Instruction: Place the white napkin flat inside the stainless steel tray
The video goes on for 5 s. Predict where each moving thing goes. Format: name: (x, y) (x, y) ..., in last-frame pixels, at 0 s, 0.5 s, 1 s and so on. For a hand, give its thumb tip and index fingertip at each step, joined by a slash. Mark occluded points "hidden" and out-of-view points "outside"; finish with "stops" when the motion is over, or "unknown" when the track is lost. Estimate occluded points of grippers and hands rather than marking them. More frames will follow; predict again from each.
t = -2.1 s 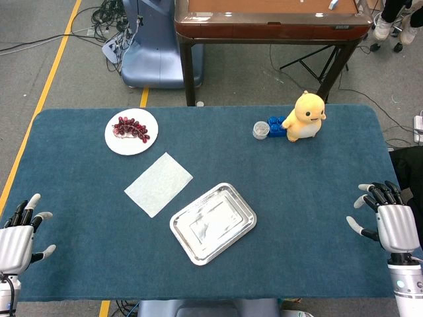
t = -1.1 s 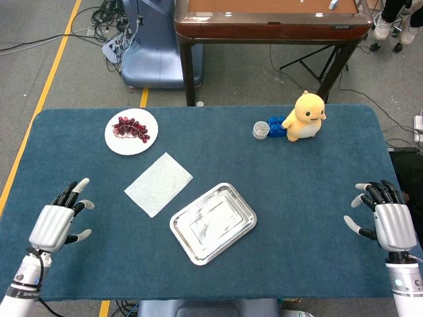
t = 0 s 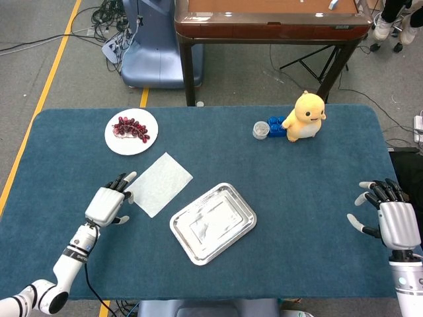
left hand: (128, 218)/(131, 201) (132, 215)/(135, 203) (135, 216)/(139, 204) (138, 217)/(142, 205) (140, 218)/(143, 206) (141, 218)/(145, 206) (143, 218)/(147, 205) (145, 216)/(148, 205) (146, 216)/(149, 204) stops

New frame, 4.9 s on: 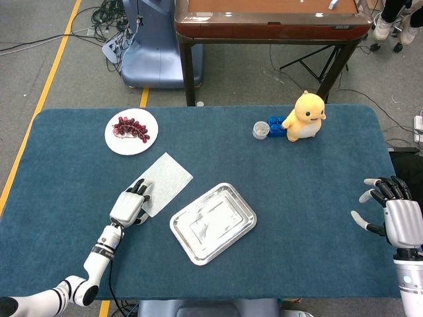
white napkin: (159, 185) (159, 185) (159, 185) (159, 185) (159, 184) (159, 182) (159, 182) (161, 186) (163, 196) (163, 203) (165, 214)
left hand: (147, 214)/(149, 203) (147, 213)/(149, 203) (147, 213)/(149, 203) (147, 212)/(148, 203) (147, 211)/(147, 203) (147, 209)/(146, 203) (146, 207)/(145, 202) (143, 207)/(143, 203) (144, 215)/(144, 210) (145, 221)/(145, 217) (148, 232)/(148, 228)
right hand: (352, 212)/(360, 201) (352, 212)/(360, 201) (352, 212)/(360, 201) (352, 212)/(360, 201) (352, 212)/(360, 201) (352, 212)/(360, 201) (352, 211)/(361, 201) (352, 212)/(360, 201) (353, 212)/(362, 201) (358, 210)/(368, 199) (362, 209)/(371, 198)

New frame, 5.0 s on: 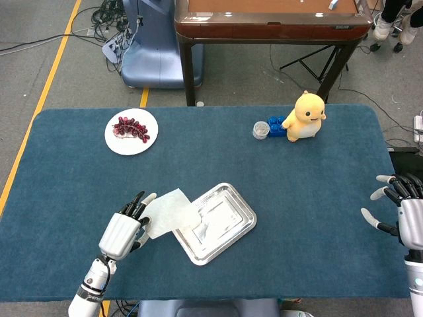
white napkin: (165, 214) (169, 223) (171, 230) (174, 233) (176, 236) (179, 236) (184, 232) (187, 231) (189, 231) stops
left hand: (148, 232)/(148, 228) (150, 242)/(150, 238) (154, 252)/(155, 248) (157, 255)/(158, 251) (159, 258)/(160, 254) (159, 258)/(161, 254) (159, 255)/(161, 251) (161, 254)/(162, 250) (163, 255)/(165, 251) (165, 257)/(167, 253) (167, 259)/(169, 254)
right hand: (362, 209)/(371, 198) (365, 208)/(374, 197) (366, 207)/(375, 197) (369, 207)/(379, 196) (375, 205)/(387, 194) (378, 204)/(389, 194) (381, 204)/(393, 193) (384, 204)/(396, 194) (387, 205)/(399, 194) (390, 205)/(403, 194) (392, 205)/(405, 194)

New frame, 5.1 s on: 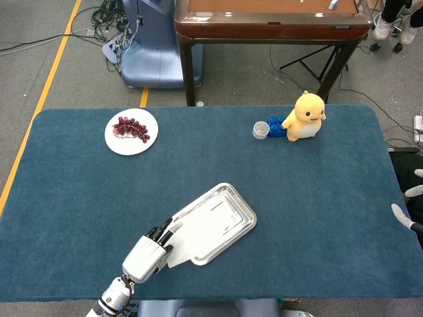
white napkin: (189, 234) (190, 235) (190, 234) (192, 233) (195, 231) (198, 230) (201, 228) (204, 227) (208, 225) (210, 224) (212, 223)
left hand: (167, 259)/(169, 254) (169, 262)/(179, 243) (169, 262)/(180, 242) (171, 260)/(179, 246) (174, 259)/(182, 247) (179, 259)/(187, 247) (183, 257)/(191, 246) (187, 256)/(195, 244) (190, 254)/(199, 242) (192, 252)/(201, 241) (193, 251)/(203, 239)
right hand: (393, 205)/(406, 194) (395, 204)/(408, 193) (397, 204)/(410, 193) (400, 204)/(414, 193) (401, 204)/(415, 193) (402, 204)/(417, 193) (409, 203)/(421, 193) outside outside outside outside

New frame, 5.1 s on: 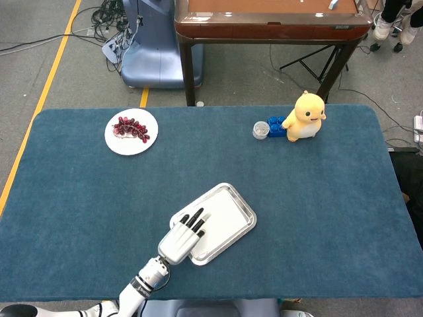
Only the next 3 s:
left hand: (193, 251)/(203, 238) (192, 251)/(202, 237) (190, 251)/(200, 238) (184, 251)/(195, 237) (162, 241)/(172, 223) (123, 225)/(130, 199) (79, 228)/(78, 199)
right hand: outside outside outside outside outside (398, 206)/(411, 195) (371, 216)/(379, 205)

